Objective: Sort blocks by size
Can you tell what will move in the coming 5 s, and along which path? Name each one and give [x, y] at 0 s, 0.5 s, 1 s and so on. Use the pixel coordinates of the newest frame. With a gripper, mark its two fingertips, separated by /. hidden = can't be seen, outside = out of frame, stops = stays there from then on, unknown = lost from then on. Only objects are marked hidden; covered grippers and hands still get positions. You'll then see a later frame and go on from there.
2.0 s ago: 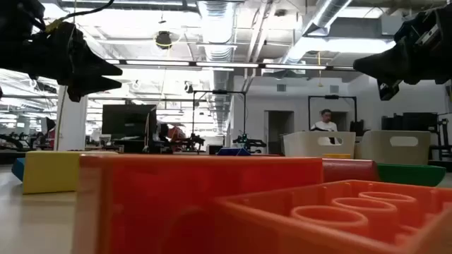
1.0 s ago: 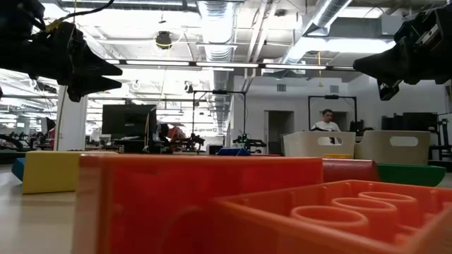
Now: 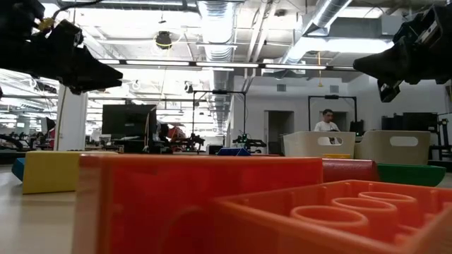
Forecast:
small blue block: hidden hidden hidden hidden hidden hidden hidden hidden [172, 134] [215, 91] [230, 79]
robot's left gripper: [121, 90]/[122, 84] [121, 88]/[124, 77] [122, 87]/[124, 75] [123, 92]/[124, 83] [123, 115]/[119, 105] [152, 129]/[154, 126] [169, 156]/[175, 157] [158, 169]/[163, 173] [164, 151]/[165, 153] [223, 96]/[224, 94] [247, 81]/[246, 78]
robot's right gripper: [355, 67]/[353, 69] [356, 63]/[355, 65] [361, 38]/[359, 40] [344, 68]/[343, 70] [308, 90]/[308, 92] [287, 100]/[290, 104] [303, 94]/[306, 96] [310, 85]/[311, 89] [322, 73]/[321, 77] [291, 49]/[292, 59] [259, 32]/[259, 45]

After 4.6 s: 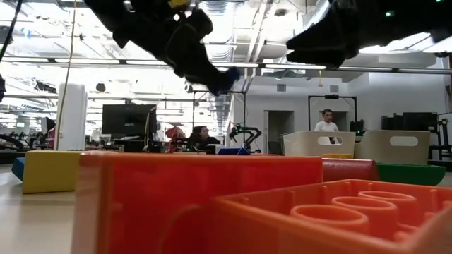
small blue block: [226, 80] [231, 78] [236, 76] [240, 75] [242, 82] [249, 70] [244, 68] [264, 78] [283, 88] [302, 97] hidden
robot's left gripper: [231, 89]/[231, 87] [250, 80]/[250, 77] [252, 74]/[251, 71] [252, 72]/[252, 68] [242, 83]/[244, 76] [231, 85]/[232, 78] [248, 79]/[251, 72] [251, 84]/[253, 82] [260, 91]/[262, 89] [299, 114]/[303, 113] [308, 125]/[315, 124]
robot's right gripper: [286, 47]/[286, 59] [250, 30]/[251, 41] [235, 48]/[239, 56] [236, 52]/[239, 57] [238, 63]/[241, 67] [244, 52]/[247, 57] [240, 49]/[242, 55] [240, 50]/[243, 56] [289, 31]/[291, 40] [336, 78]/[341, 85] [367, 87]/[371, 96]

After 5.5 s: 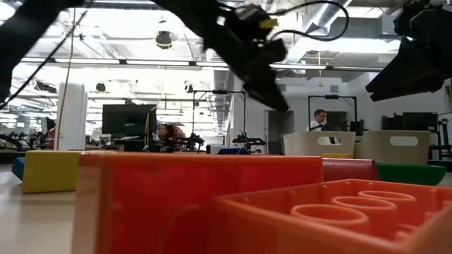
orange block: hidden hidden hidden hidden hidden hidden hidden [313, 121] [324, 142] hidden hidden
robot's left gripper: [284, 111]/[286, 109] [214, 118]/[216, 117] [196, 140]/[198, 142] [200, 147]/[202, 148] [197, 167]/[198, 170] [212, 154]/[213, 155] [268, 125]/[271, 125] [310, 122]/[315, 122] [302, 108]/[311, 107] [243, 110]/[246, 109] [161, 130]/[162, 130]
robot's right gripper: [366, 88]/[371, 96] [343, 80]/[348, 87] [315, 93]/[320, 97] [315, 90]/[320, 94] [316, 89]/[320, 93] [337, 83]/[340, 90] [342, 103]/[348, 109] [349, 111]/[356, 116] [356, 110]/[362, 116] [348, 104]/[353, 108] [326, 95]/[332, 98]

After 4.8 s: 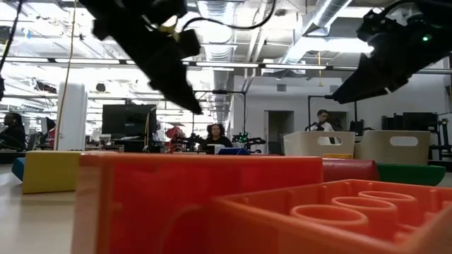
small red block: hidden hidden hidden hidden hidden [133, 132] [187, 104] [256, 89] [296, 102] [318, 133] hidden
robot's left gripper: [200, 114]/[202, 112] [135, 143]/[133, 146] [117, 149]/[96, 150] [87, 155]/[62, 155] [86, 162]/[61, 163] [103, 157]/[92, 158] [198, 118]/[195, 119] [259, 96]/[262, 96] [299, 113]/[303, 113] [306, 120]/[312, 118] [298, 116]/[302, 115]
robot's right gripper: [333, 97]/[338, 100] [322, 94]/[327, 98] [321, 105]/[326, 107] [314, 103]/[319, 106] [312, 100]/[317, 104] [315, 102]/[319, 105] [327, 106]/[332, 111] [329, 120]/[336, 125] [355, 127]/[362, 135] [360, 121]/[367, 131] [377, 127]/[383, 134]

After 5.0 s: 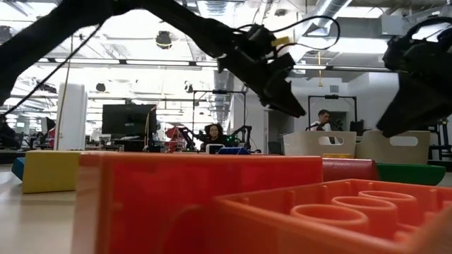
orange block: hidden hidden hidden hidden hidden hidden [189, 136] [252, 104] [293, 110] hidden hidden
robot's left gripper: [298, 116]/[302, 115] [244, 104]/[245, 102] [165, 130]/[167, 131] [152, 149]/[156, 149] [150, 156]/[153, 158] [157, 166]/[158, 170] [198, 139]/[199, 139] [258, 107]/[261, 106] [305, 109]/[309, 108] [309, 115]/[317, 113] [313, 107]/[318, 106]
robot's right gripper: [377, 127]/[383, 134] [356, 117]/[363, 122] [313, 92]/[318, 98] [308, 92]/[312, 98] [311, 88]/[314, 96] [314, 85]/[317, 95] [327, 104]/[331, 113] [343, 131]/[349, 138] [367, 138]/[372, 146] [376, 134]/[381, 144] [378, 136]/[383, 144]

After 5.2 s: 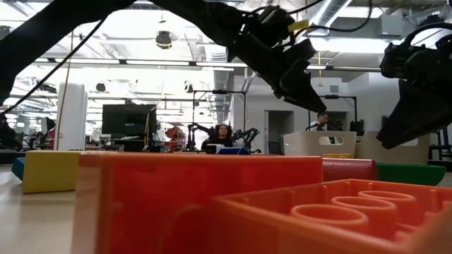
flat dark red block: hidden hidden hidden hidden hidden hidden hidden hidden hidden [163, 127] [202, 125]
robot's left gripper: [318, 111]/[322, 110] [300, 94]/[303, 93] [198, 113]/[199, 113] [119, 134]/[115, 137] [77, 134]/[71, 135] [80, 146]/[65, 149] [68, 173]/[47, 178] [77, 171]/[56, 176] [100, 147]/[95, 149] [168, 128]/[167, 128] [230, 129]/[231, 128]
robot's right gripper: [379, 138]/[384, 145] [387, 130]/[390, 137] [339, 117]/[343, 122] [322, 113]/[326, 113] [308, 105]/[310, 108] [306, 100]/[308, 105] [307, 97]/[309, 103] [308, 96]/[310, 103] [308, 96]/[310, 103] [313, 104]/[316, 110] [332, 91]/[337, 94]

